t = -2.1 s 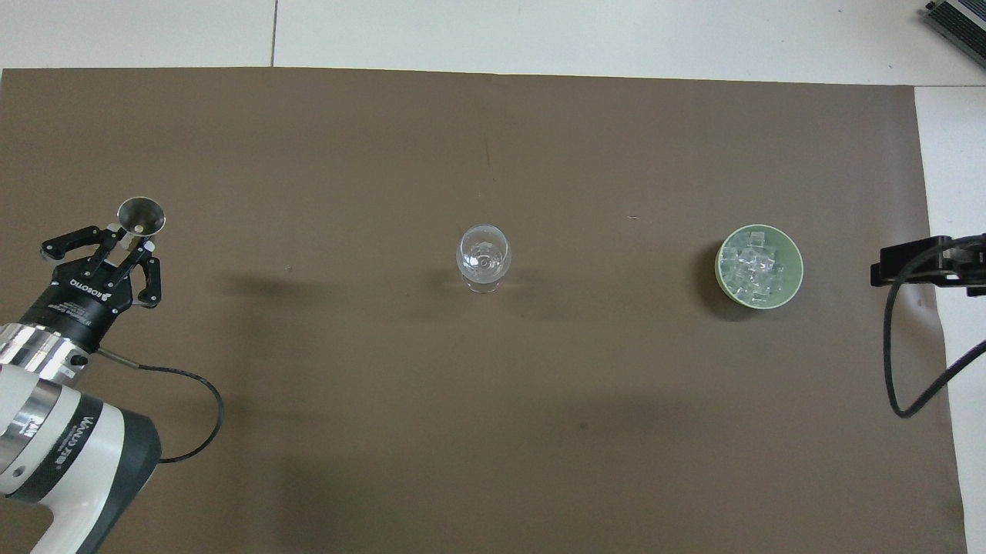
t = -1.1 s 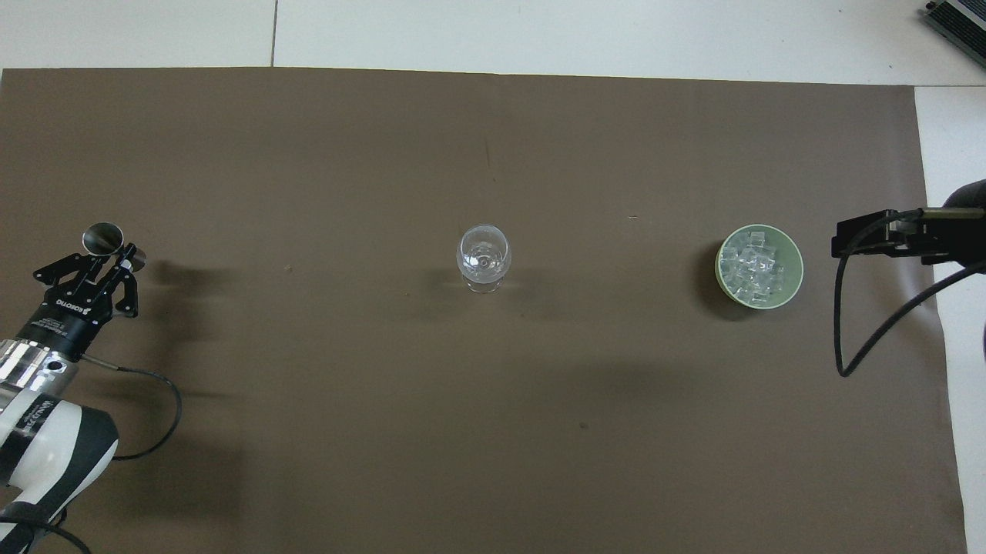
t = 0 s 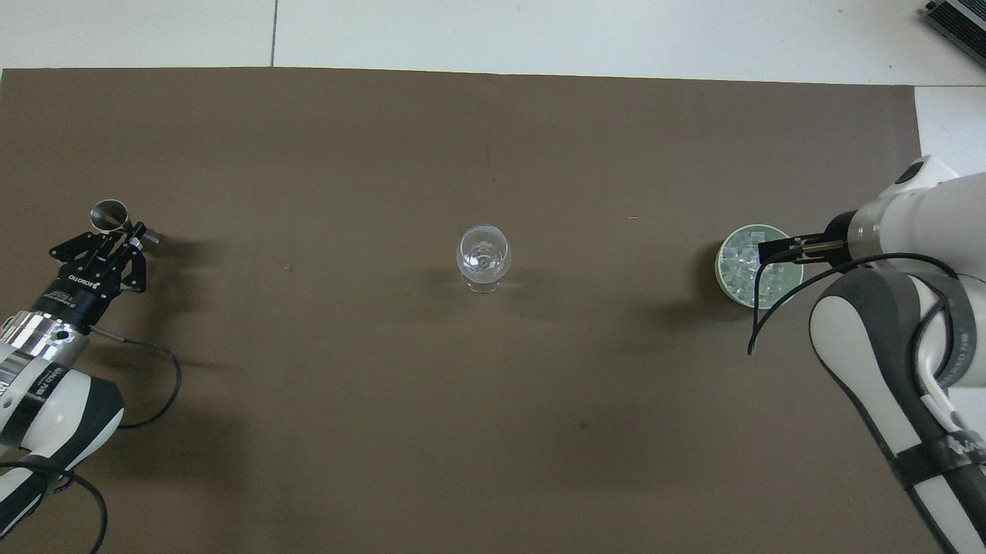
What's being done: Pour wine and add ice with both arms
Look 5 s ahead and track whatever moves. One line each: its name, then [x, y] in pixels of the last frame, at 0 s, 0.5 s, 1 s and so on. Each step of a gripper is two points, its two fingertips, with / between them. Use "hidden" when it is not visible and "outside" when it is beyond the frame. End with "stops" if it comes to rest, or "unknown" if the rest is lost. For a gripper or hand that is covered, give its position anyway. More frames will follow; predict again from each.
clear ice cube: [755, 263] [755, 263] [755, 263] [755, 263] [755, 263] [753, 263] [755, 258] [753, 244] [699, 237] [627, 238] [571, 236]
robot's left gripper: [127, 218]/[140, 223] [127, 215]/[139, 220] [128, 218]/[140, 222] [130, 218]/[142, 223] [131, 219]/[143, 223] [132, 219]/[144, 224] [133, 219]/[145, 224] [137, 218]/[149, 223] [142, 219]/[154, 224] [137, 217]/[158, 226] [122, 216]/[167, 234]
robot's right gripper: [827, 248]/[764, 253] [811, 263]/[752, 268] [803, 266]/[749, 268] [790, 262]/[743, 261] [776, 266]/[744, 265] [767, 265]/[752, 265] [768, 262]/[754, 261] [766, 248]/[751, 244] [724, 248]/[708, 242] [627, 251]/[611, 244] [549, 235]/[534, 225]

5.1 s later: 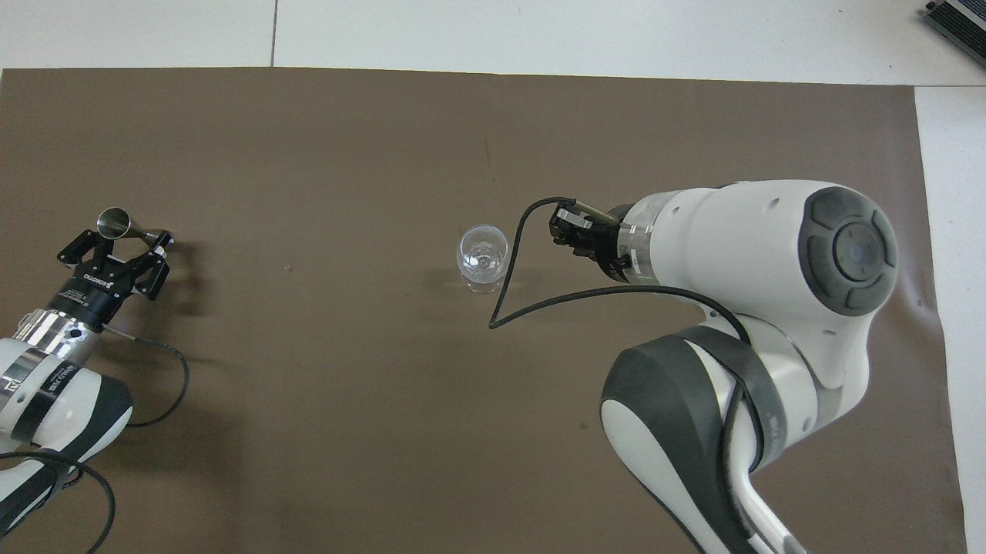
clear ice cube: [559, 235] [478, 236] [472, 246] [471, 249] [482, 257] stops
robot's left gripper: [120, 217]/[167, 235] [113, 216]/[167, 238] [96, 210]/[153, 231] [90, 201]/[150, 223] [85, 180]/[150, 210] [86, 159]/[147, 209] [100, 154]/[137, 216] [124, 172]/[115, 230] [95, 190]/[46, 240] [101, 221]/[23, 256] [88, 244]/[3, 267]
robot's right gripper: [531, 230]/[516, 220] [496, 232]/[482, 223] [486, 245]/[472, 236] [487, 248]/[472, 238] [498, 252]/[462, 230] [534, 234]/[477, 202] [645, 222]/[581, 198] [742, 225]/[673, 201] [847, 226]/[769, 206] [912, 251]/[828, 232] [921, 261]/[836, 244]

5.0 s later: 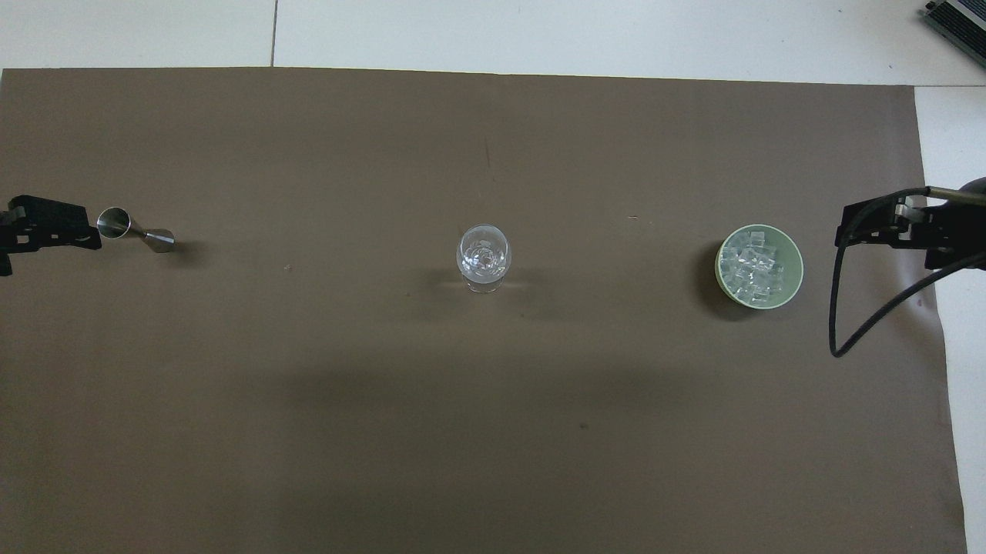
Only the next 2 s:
robot's right gripper: [922, 261]/[837, 244] [929, 263]/[844, 247] [938, 272]/[850, 256] stops

